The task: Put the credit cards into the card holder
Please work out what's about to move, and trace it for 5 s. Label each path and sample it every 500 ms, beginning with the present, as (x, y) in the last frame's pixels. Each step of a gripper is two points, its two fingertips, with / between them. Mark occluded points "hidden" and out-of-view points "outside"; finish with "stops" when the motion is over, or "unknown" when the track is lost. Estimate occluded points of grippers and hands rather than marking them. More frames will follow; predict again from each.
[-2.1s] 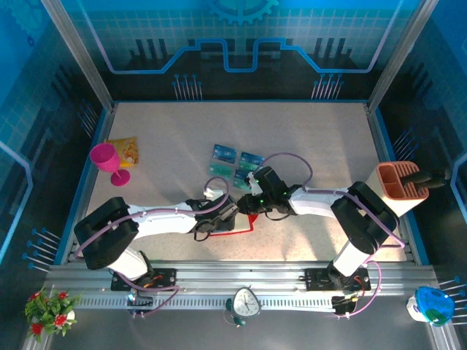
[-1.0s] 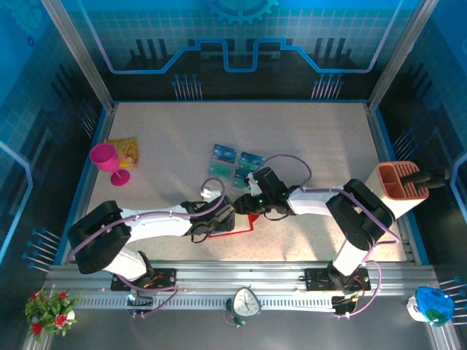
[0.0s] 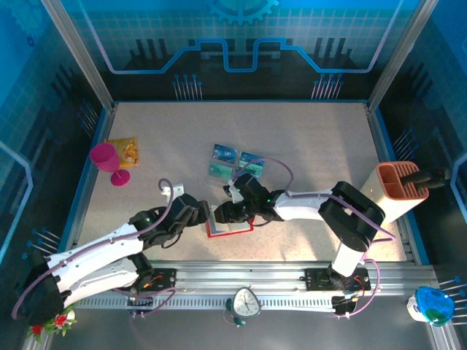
green credit card: hidden hidden (244, 185) (244, 185) (244, 185) (244, 185) (244, 185) (244, 185) hidden hidden (242, 201)
robot's left gripper: (177, 211)/(203, 207) (177, 214)/(203, 210) (180, 215)/(206, 211) (186, 218)/(210, 214) (188, 218)/(213, 214) (188, 218)/(213, 214) (188, 217)/(213, 214) (188, 217)/(213, 214) (189, 216)/(214, 212) (194, 217)/(220, 216) (189, 220)/(215, 220)
robot's right gripper: (215, 219)/(222, 219) (213, 221)/(221, 221) (227, 208)/(232, 209) (239, 184)/(246, 183) (238, 178)/(245, 174) (241, 182)/(247, 177) (243, 183)/(247, 178) (242, 184)/(243, 183) (241, 179)/(241, 179) (242, 176)/(242, 175) (246, 199)/(246, 199)

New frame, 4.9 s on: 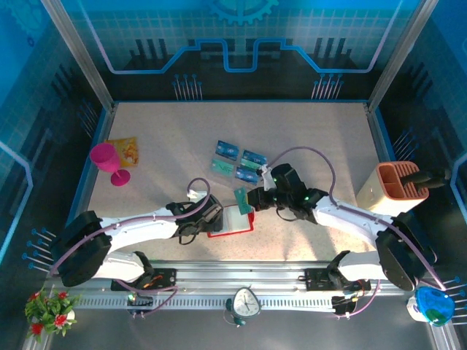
green credit card: (243, 201) (236, 205) (231, 209) (230, 212) (231, 214) (231, 216) (230, 218) (229, 220) (225, 221) (221, 222) (219, 222)
robot's left gripper: (190, 220)/(216, 220) (185, 224)/(211, 223) (184, 224)/(210, 223) (184, 225)/(210, 223) (185, 225)/(210, 223) (184, 225)/(210, 223) (185, 225)/(210, 223) (185, 225)/(210, 223) (184, 225)/(210, 223) (178, 222)/(204, 219) (173, 229)/(200, 226)
robot's right gripper: (247, 197)/(247, 197) (239, 204)/(239, 204) (237, 206)/(237, 206) (235, 209)/(236, 209) (237, 211)/(237, 211) (236, 214)/(236, 214) (237, 216)/(237, 216) (236, 216)/(236, 217) (227, 218)/(228, 218) (228, 217)/(233, 216) (229, 218)/(229, 218)

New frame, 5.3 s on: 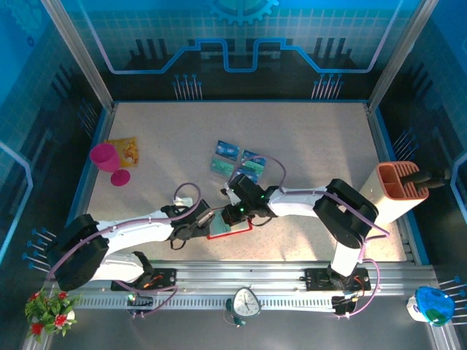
robot's left gripper: (175, 229)/(201, 226) (175, 228)/(201, 226) (175, 228)/(201, 226) (175, 228)/(201, 226) (175, 228)/(201, 226) (176, 224)/(202, 220) (188, 214)/(214, 211) (198, 217)/(224, 216) (200, 216)/(226, 215) (201, 216)/(226, 215) (193, 216)/(218, 213)
robot's right gripper: (225, 219)/(225, 219) (221, 222)/(222, 221) (221, 217)/(221, 217) (225, 216)/(226, 216) (223, 219)/(224, 219) (229, 209)/(229, 209) (238, 208)/(239, 208) (240, 211)/(240, 211) (239, 211)/(240, 211) (238, 212)/(239, 211) (238, 208)/(238, 208)

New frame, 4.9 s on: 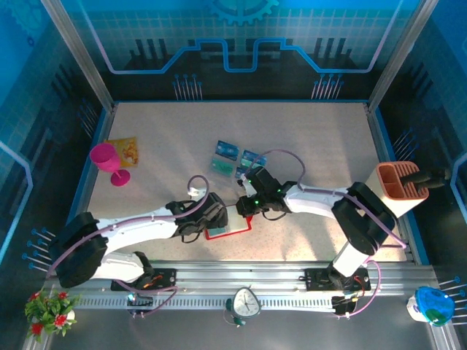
robot's left gripper: (195, 217)/(220, 215) (194, 216)/(218, 210) (198, 214)/(221, 208) (198, 214)/(222, 209) (204, 211)/(227, 206) (210, 202)/(231, 197) (215, 202)/(235, 195) (215, 202)/(235, 195) (236, 202)/(257, 198) (236, 209)/(256, 204) (230, 191)/(251, 185)
robot's right gripper: (239, 210)/(239, 210) (240, 220)/(241, 220) (242, 222)/(242, 221) (241, 221)/(242, 221) (241, 221)/(241, 221) (240, 221)/(240, 221) (244, 213)/(247, 212) (253, 212)/(253, 212) (254, 214)/(260, 213) (269, 204)/(276, 205) (251, 215)/(255, 215)

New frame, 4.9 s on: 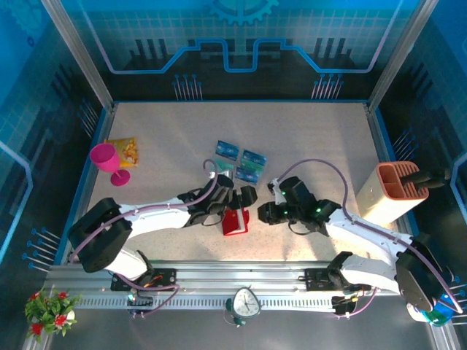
robot's left gripper: (232, 200)/(253, 194) (208, 169)/(228, 159) (196, 192)/(218, 184) (203, 210)/(228, 208) (202, 216)/(227, 217) stops
robot's right gripper: (259, 213)/(263, 212) (222, 222)/(225, 221) (241, 221)/(242, 220) (245, 223)/(246, 223) (245, 224)/(246, 223) (248, 208)/(255, 207) (247, 210)/(254, 208) (250, 211)/(251, 211) (243, 211)/(244, 211) (237, 215)/(238, 215) (237, 215)/(237, 215)

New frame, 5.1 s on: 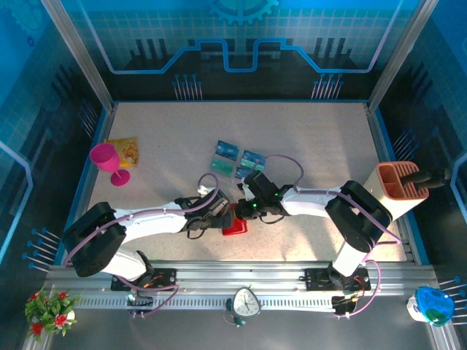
robot's left gripper: (202, 217)/(227, 218) (201, 219)/(226, 220) (201, 219)/(226, 221) (201, 219)/(226, 221) (201, 219)/(226, 221) (201, 219)/(226, 221) (200, 220)/(225, 221) (199, 220)/(224, 219) (195, 223)/(219, 220) (193, 224)/(218, 221) (185, 212)/(210, 206)
robot's right gripper: (237, 215)/(237, 215) (237, 214)/(238, 214) (237, 214)/(237, 214) (236, 214)/(236, 214) (235, 214)/(235, 214) (235, 215)/(236, 215) (235, 216)/(236, 216) (235, 218)/(235, 218) (232, 224)/(233, 224) (228, 221)/(236, 219) (249, 189)/(272, 186)

